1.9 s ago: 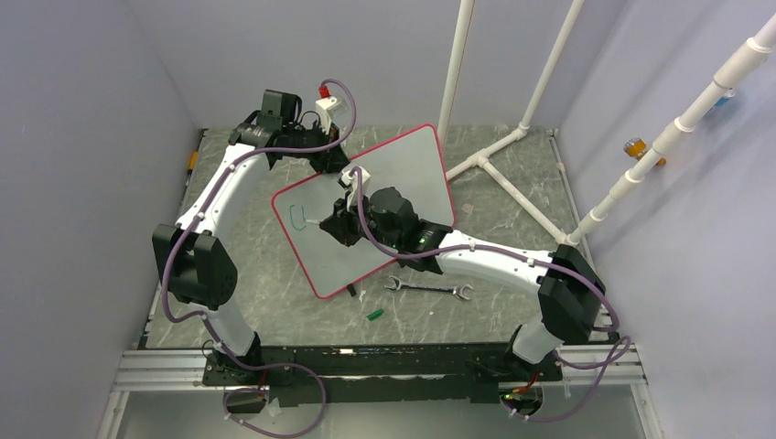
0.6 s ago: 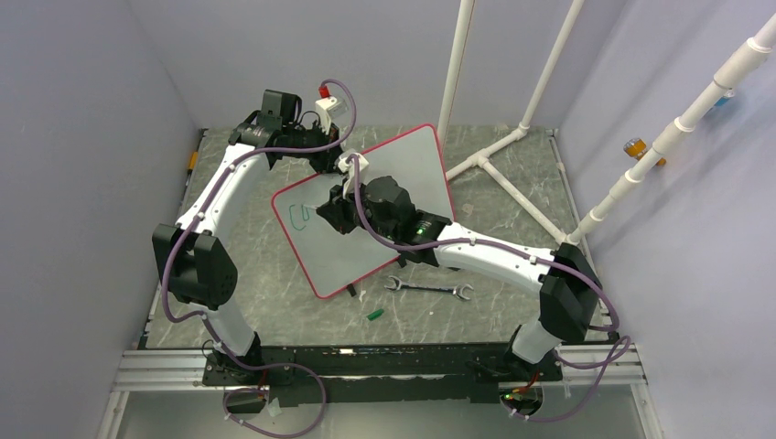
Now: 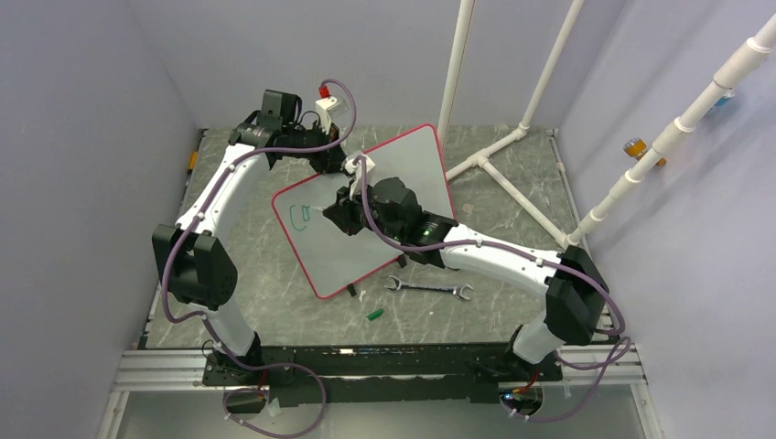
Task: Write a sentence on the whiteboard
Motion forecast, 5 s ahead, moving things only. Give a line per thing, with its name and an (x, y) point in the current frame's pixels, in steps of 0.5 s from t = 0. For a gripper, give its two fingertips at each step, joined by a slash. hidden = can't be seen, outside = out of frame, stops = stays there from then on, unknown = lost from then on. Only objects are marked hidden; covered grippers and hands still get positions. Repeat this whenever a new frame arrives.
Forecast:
white marker pen: (320, 211) (324, 207) (324, 207) (326, 204) (328, 202) (330, 199) (331, 205) (333, 212) (341, 208) (356, 189) (376, 159)
robot's right gripper: (325, 211)/(328, 209) (329, 207)/(332, 205) (329, 207)/(332, 205) (334, 220)/(337, 218) (336, 206)/(339, 204) (336, 198)/(339, 196) (335, 204)/(338, 203) (338, 213)/(341, 211) (346, 215)/(348, 214) (371, 164)/(374, 163) (401, 128)/(404, 129)

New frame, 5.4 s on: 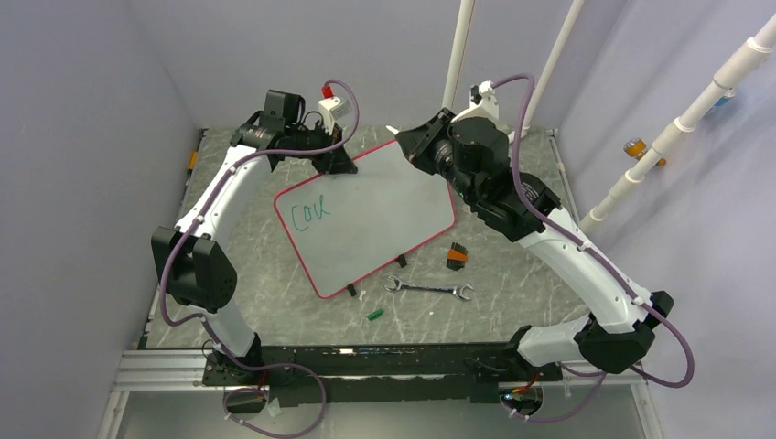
white marker pen: (394, 132) (386, 180) (365, 195) (353, 198) (343, 200) (341, 201) (342, 206) (344, 214) (343, 209) (345, 202) (351, 196)
robot's right gripper: (400, 135)/(403, 137) (394, 188)/(397, 187) (370, 195)/(373, 194) (351, 203)/(353, 201) (347, 202)/(349, 201) (346, 201)/(348, 199) (349, 212)/(351, 211) (351, 217)/(353, 216) (348, 208)/(351, 206) (348, 202)/(351, 200) (353, 198)/(356, 197)

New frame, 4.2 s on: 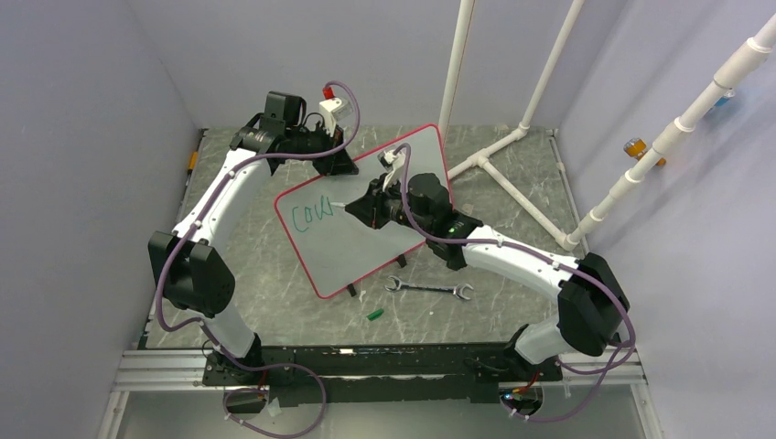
white marker pen: (342, 205) (348, 199) (354, 193) (356, 192) (353, 195) (350, 201) (354, 203) (355, 196) (355, 193) (357, 199) (366, 197)
robot's right gripper: (347, 206)/(350, 204) (349, 200)/(351, 199) (360, 192)/(362, 191) (363, 193)/(365, 192) (358, 196)/(361, 195) (356, 203)/(358, 201) (361, 204)/(363, 202) (362, 195)/(365, 194) (362, 194)/(365, 193) (363, 201)/(366, 200) (372, 199)/(375, 197)

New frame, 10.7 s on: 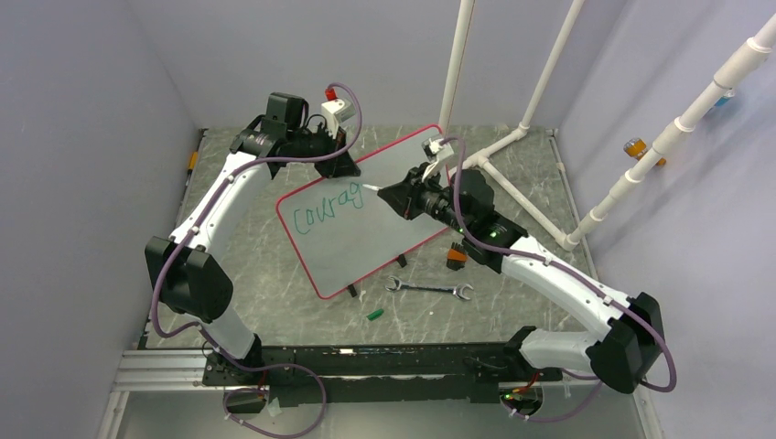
white marker pen: (375, 189) (373, 193) (374, 191) (376, 185) (374, 186) (373, 196) (379, 197) (386, 196) (393, 195) (397, 197) (404, 186)
robot's right gripper: (380, 191)/(383, 189) (379, 194)/(381, 193) (381, 193)/(383, 192) (382, 185)/(385, 184) (379, 185)/(382, 184) (379, 199)/(381, 198) (386, 198)/(389, 197) (393, 190)/(396, 189) (399, 197)/(401, 195) (403, 200)/(405, 198) (409, 189)/(412, 188)

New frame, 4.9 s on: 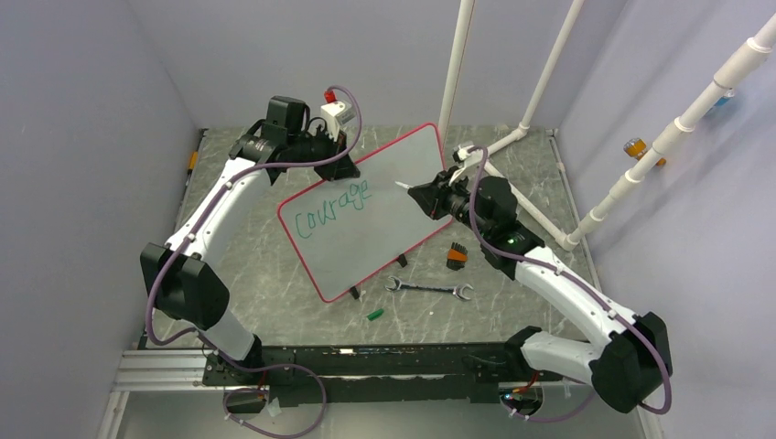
white marker pen: (405, 187) (398, 181) (394, 176) (396, 171) (397, 166) (393, 162) (394, 174) (398, 181) (399, 173) (404, 168) (401, 165)
robot's right gripper: (411, 189)/(413, 188) (403, 182)/(405, 181) (397, 178)/(400, 177) (404, 170)/(406, 169) (403, 168)/(405, 167) (399, 164)/(401, 163) (400, 177)/(402, 176) (404, 183)/(406, 183) (405, 174)/(408, 173) (409, 170)/(411, 169) (407, 167)/(410, 166)

